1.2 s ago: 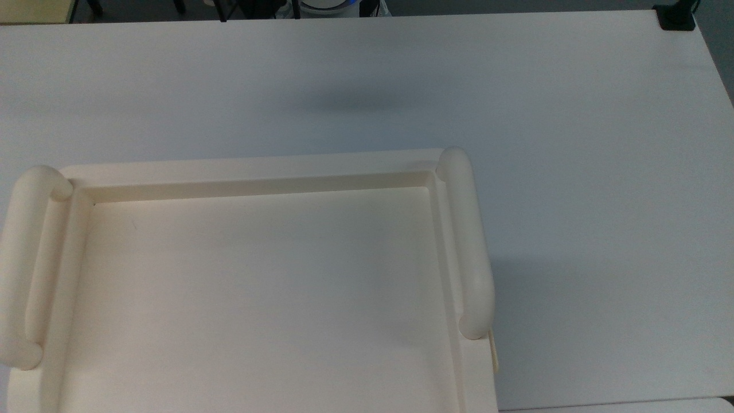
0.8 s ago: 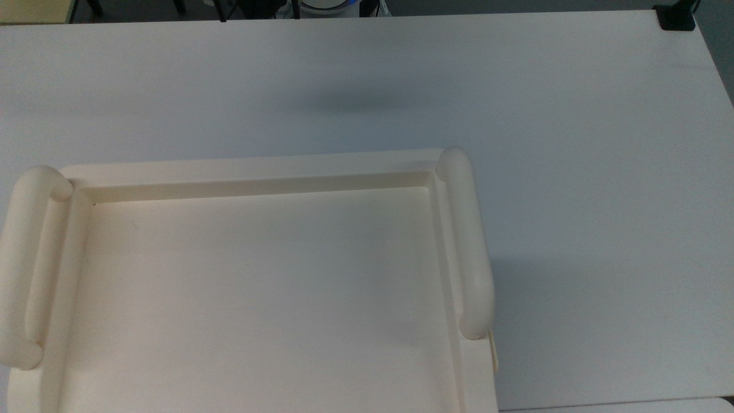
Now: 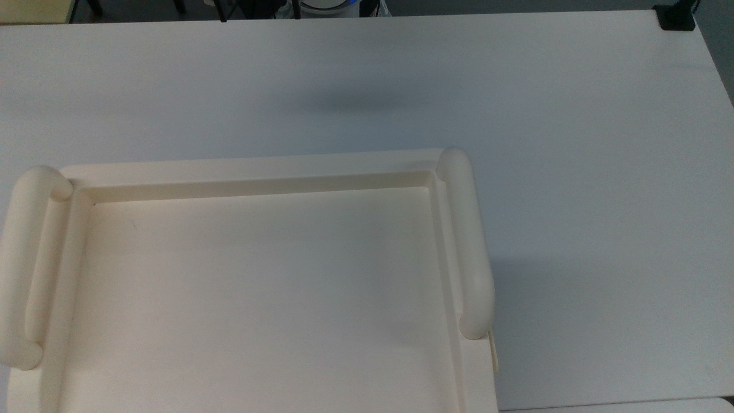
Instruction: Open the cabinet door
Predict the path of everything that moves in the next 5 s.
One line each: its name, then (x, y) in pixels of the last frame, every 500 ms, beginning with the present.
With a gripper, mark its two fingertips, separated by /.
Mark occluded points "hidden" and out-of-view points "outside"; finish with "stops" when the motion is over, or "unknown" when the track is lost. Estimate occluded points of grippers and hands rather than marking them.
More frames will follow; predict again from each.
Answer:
cream cabinet door: hidden hidden hidden hidden hidden hidden hidden hidden hidden (265, 178) (222, 146)
gripper: (233, 24)/(299, 22) (249, 26)/(315, 22) (278, 54)/(346, 49) (314, 109)/(373, 105) (342, 151)/(390, 147) (363, 187)/(408, 182) (377, 200)/(395, 198) (381, 200)/(393, 199) (376, 175)/(388, 174) (330, 128)/(360, 126) (223, 57)/(293, 61)

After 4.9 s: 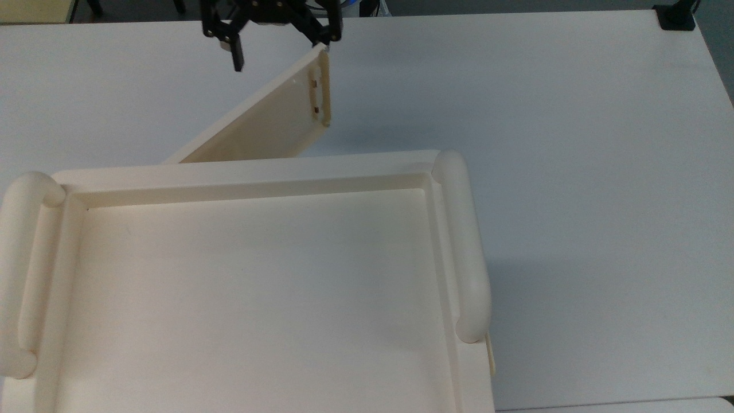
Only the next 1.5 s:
cream cabinet door: (242, 151) (172, 131) (132, 132) (113, 137)
gripper: (249, 74)/(317, 77) (122, 19)/(187, 32) outside outside

